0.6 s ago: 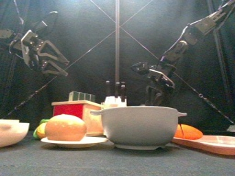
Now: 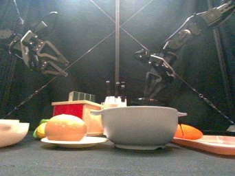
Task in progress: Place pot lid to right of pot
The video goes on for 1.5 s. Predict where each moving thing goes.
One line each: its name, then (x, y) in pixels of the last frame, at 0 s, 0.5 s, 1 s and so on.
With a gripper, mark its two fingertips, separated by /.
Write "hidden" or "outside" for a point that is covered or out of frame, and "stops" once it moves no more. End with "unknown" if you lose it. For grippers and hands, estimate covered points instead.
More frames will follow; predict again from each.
black round pot lid: (148, 102) (164, 100) (176, 111) (186, 125)
right gripper: (149, 98)/(146, 97) (165, 96)/(162, 94) (178, 106)/(174, 104) (187, 118)/(182, 116)

